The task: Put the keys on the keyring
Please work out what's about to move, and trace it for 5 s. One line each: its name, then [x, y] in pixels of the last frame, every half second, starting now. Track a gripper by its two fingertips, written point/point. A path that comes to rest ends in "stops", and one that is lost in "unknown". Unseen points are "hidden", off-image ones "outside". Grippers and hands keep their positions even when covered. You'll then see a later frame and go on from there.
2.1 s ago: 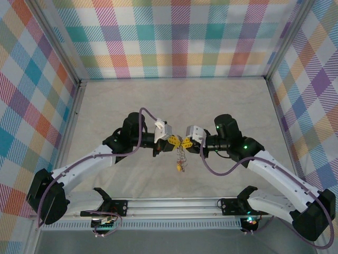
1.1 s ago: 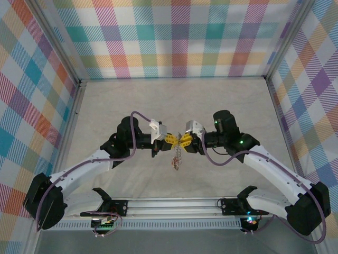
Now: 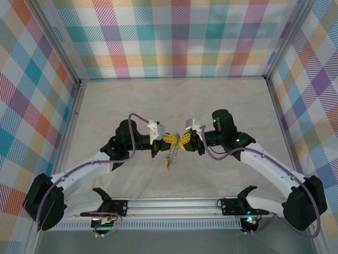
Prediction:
large metal keyring with yellow and red keys: [173, 150] [172, 147] [172, 148] [173, 152] [174, 154] [175, 152] [177, 148] [182, 145] stops
robot's left gripper: [177, 141]/[177, 141] [177, 139]/[177, 140] [173, 138]/[174, 142] [171, 140]/[173, 145] [175, 145]/[175, 147] [176, 144]/[176, 144] [179, 137]/[179, 138] [179, 135]/[179, 135] stops
robot's right gripper: [178, 144]/[178, 143] [176, 143]/[177, 142] [176, 143]/[176, 143] [176, 146]/[176, 146] [177, 147]/[177, 147] [178, 147]/[178, 145] [179, 143]/[179, 138] [183, 138]/[185, 133] stops

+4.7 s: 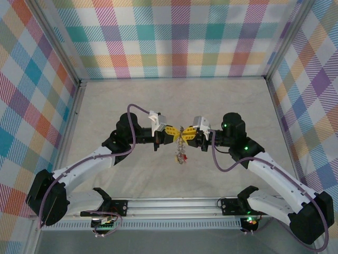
large metal keyring with yellow and red keys: [181, 145] [180, 143] [179, 142] [180, 144] [180, 144] [180, 146] [179, 148] stops
robot's left gripper: [180, 134]/[180, 134] [180, 132]/[180, 132] [181, 132]/[181, 132] [181, 133]/[181, 133] [180, 133]/[180, 133] [180, 134]/[180, 134] [178, 132]/[179, 137] [176, 138]/[177, 143] [179, 142]/[179, 145] [180, 143]/[180, 143] [179, 141]/[179, 141]
robot's right gripper: [182, 137]/[183, 133] [181, 136]/[181, 133] [180, 138]/[181, 135] [183, 136]/[184, 132] [183, 136]/[183, 132] [181, 137]/[181, 134] [182, 137]/[182, 137] [182, 142]/[182, 142] [181, 144]/[181, 144] [182, 144]/[182, 141] [182, 143]/[183, 140]

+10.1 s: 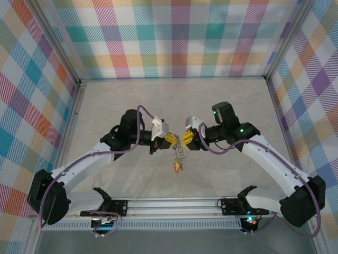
large metal keyring with yellow and red keys: [178, 152] [176, 151] [174, 149] [172, 146] [174, 146] [177, 148] [177, 150] [176, 152] [176, 154] [178, 154] [180, 155]
robot's right gripper: [182, 144]/[182, 140] [180, 143]/[180, 142] [179, 144]/[179, 142] [177, 141]/[177, 140] [178, 141]/[178, 138] [180, 142]/[180, 140] [180, 142]/[180, 140] [180, 143]/[180, 143] [180, 146]/[180, 146] [180, 148]/[180, 148] [181, 148]/[181, 145]

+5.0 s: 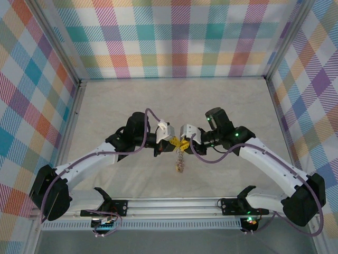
large metal keyring with yellow and red keys: [180, 155] [178, 153] [176, 151] [175, 149] [179, 148] [179, 147] [179, 145] [178, 145] [177, 147] [177, 149] [175, 151]
robot's left gripper: [180, 144]/[180, 144] [178, 140]/[178, 140] [177, 140]/[177, 140] [177, 137]/[177, 137] [177, 136]/[177, 136] [177, 134]/[177, 134] [177, 134]/[177, 134] [178, 134]/[178, 134] [178, 137]/[178, 137] [177, 139]/[177, 139] [177, 140]/[177, 140]
robot's right gripper: [181, 148]/[181, 145] [183, 144]/[183, 140] [179, 142]/[179, 142] [176, 140]/[176, 139] [179, 141]/[179, 137] [182, 147]/[183, 141] [179, 143]/[180, 138] [178, 144]/[179, 138] [179, 150]/[180, 142] [178, 147]/[178, 146] [179, 144]/[179, 144]

